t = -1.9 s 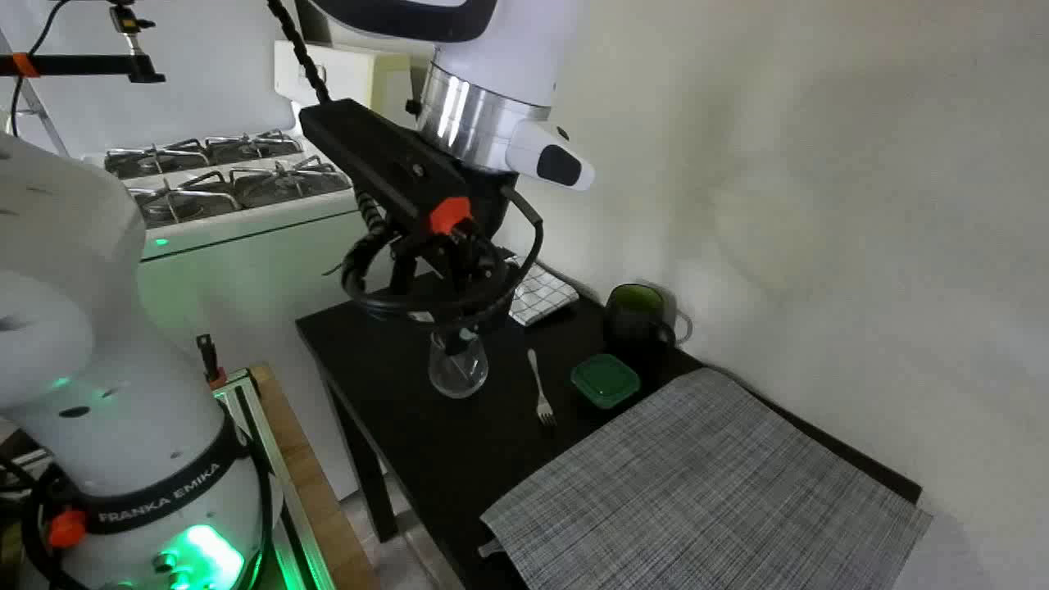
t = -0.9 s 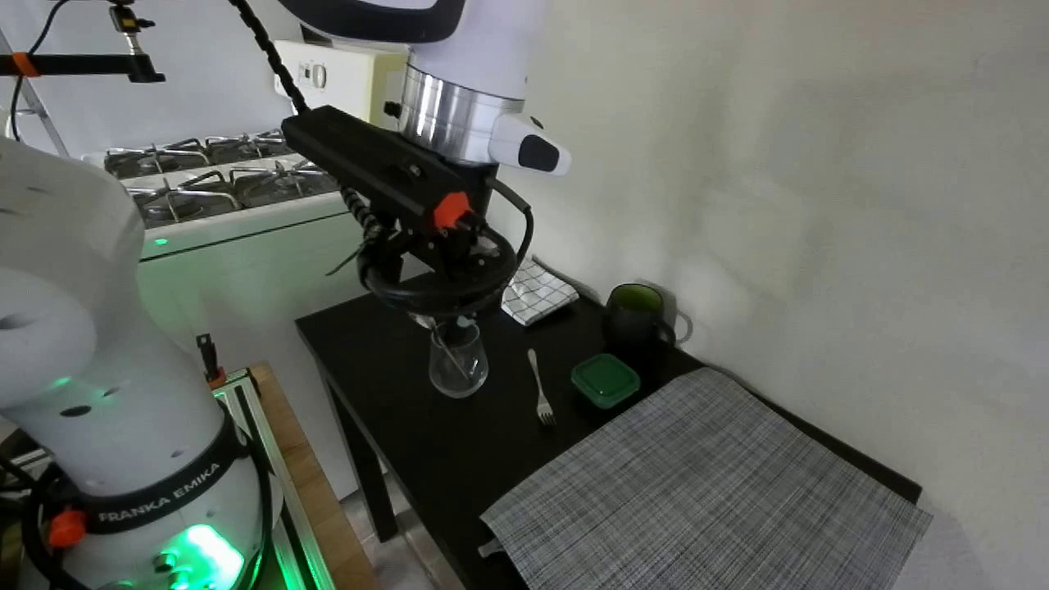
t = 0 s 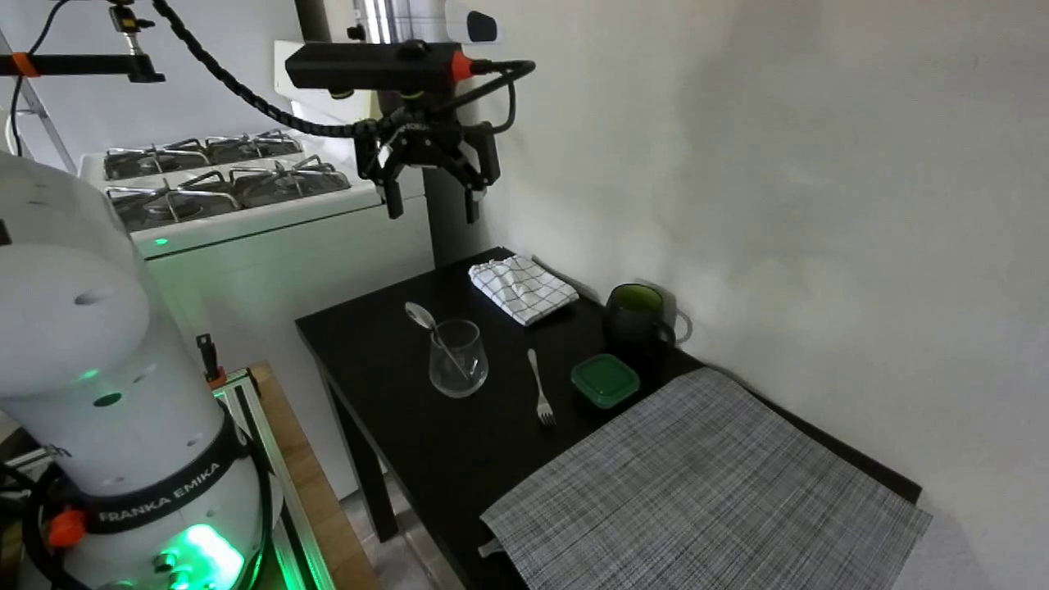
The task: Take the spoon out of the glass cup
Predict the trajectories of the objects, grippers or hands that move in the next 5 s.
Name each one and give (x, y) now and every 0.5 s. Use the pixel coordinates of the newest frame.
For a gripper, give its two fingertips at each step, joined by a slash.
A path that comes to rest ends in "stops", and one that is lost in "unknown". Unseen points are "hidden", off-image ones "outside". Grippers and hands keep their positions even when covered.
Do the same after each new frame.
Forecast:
gripper: (473, 222)/(402, 218) (449, 209)/(383, 212) (449, 209)/(383, 213) (433, 204)/(375, 210) (423, 229)/(374, 239) (421, 267)/(377, 276) (438, 286)/(394, 299) (445, 302)/(409, 316) (439, 317)/(424, 323) (440, 316)/(435, 318) (444, 313)/(439, 315)

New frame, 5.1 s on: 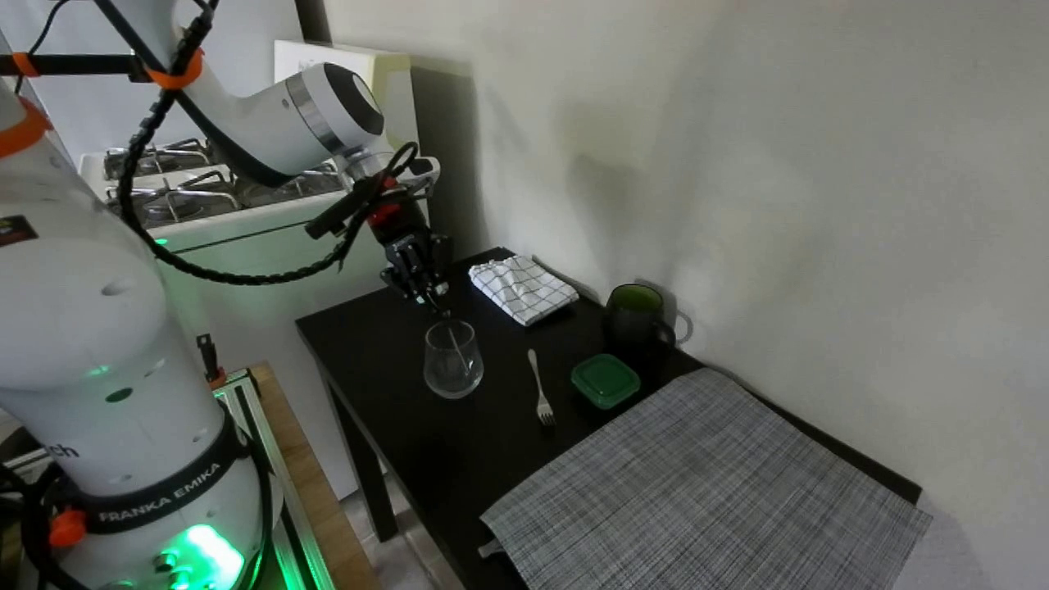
metal spoon: (449, 329) (457, 308) (448, 286) (446, 260) (457, 261) (475, 291) (489, 320) (494, 332) (497, 344) (500, 352) (506, 364)
gripper: (448, 310)/(443, 312) (454, 289)/(450, 292) (447, 260)/(443, 263) (436, 224)/(431, 227) (451, 218)/(446, 222) (469, 254)/(463, 258) (492, 284)/(487, 287) (498, 306)/(493, 308) (506, 313)/(500, 316) stops

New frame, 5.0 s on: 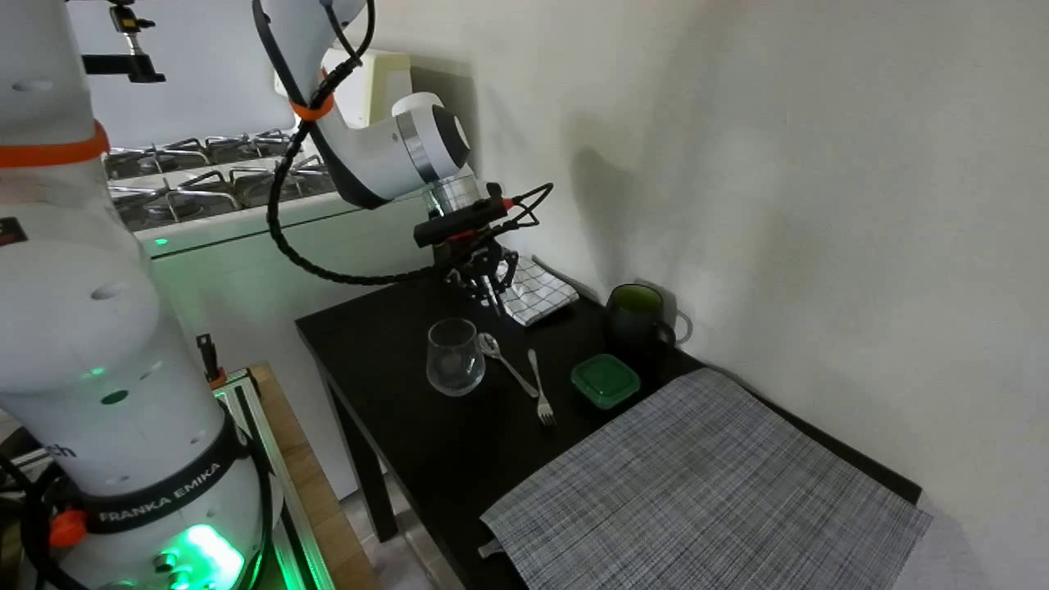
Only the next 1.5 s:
gripper: (505, 313)/(500, 315) (519, 296)/(492, 306) (526, 251)/(478, 263) (519, 229)/(470, 234)

